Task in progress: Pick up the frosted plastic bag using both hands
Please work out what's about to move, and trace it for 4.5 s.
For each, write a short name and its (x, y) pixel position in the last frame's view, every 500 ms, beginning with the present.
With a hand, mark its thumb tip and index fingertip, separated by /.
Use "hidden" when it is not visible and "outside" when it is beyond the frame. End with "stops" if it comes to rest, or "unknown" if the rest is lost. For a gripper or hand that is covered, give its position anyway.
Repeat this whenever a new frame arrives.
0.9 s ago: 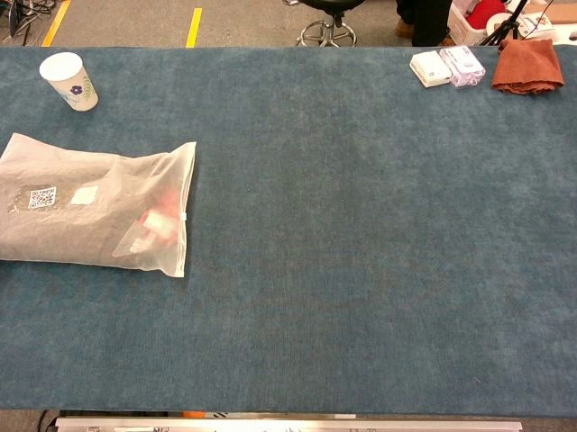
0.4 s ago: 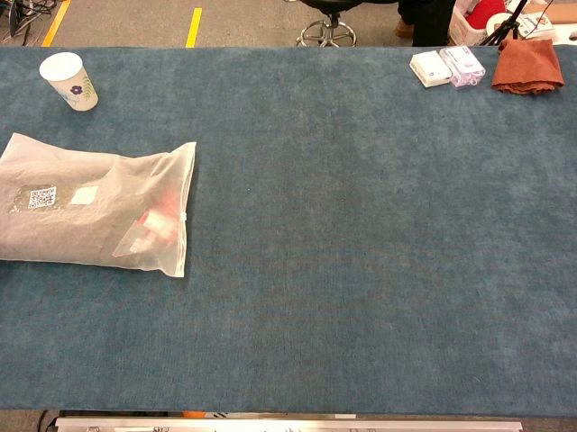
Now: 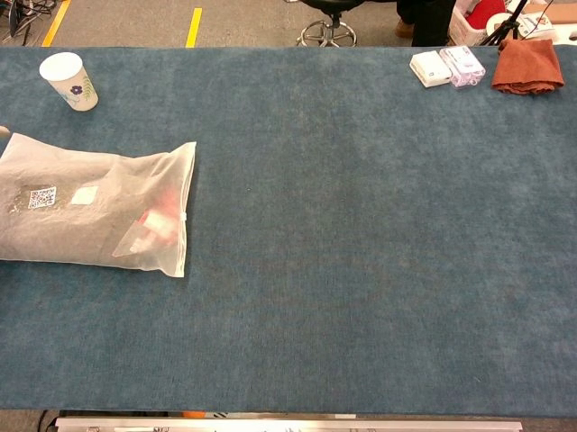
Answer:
frosted plastic bag: (90, 207) (90, 207) (93, 206) (101, 198) (83, 175) (108, 161) (156, 160) (188, 155) (187, 157) (177, 161)
left robot hand: (0, 220)/(8, 132) (30, 240)/(62, 162) (56, 239)/(86, 170) (73, 223)/(83, 167) (70, 199)/(67, 158) (90, 185)/(88, 137) (128, 181)/(133, 127) (154, 173)/(164, 114) (155, 174)/(169, 112) (159, 176)/(174, 115)
right robot hand: outside outside outside outside outside outside outside (356, 177)/(266, 68) (329, 174)/(233, 81) (299, 146)/(239, 100)

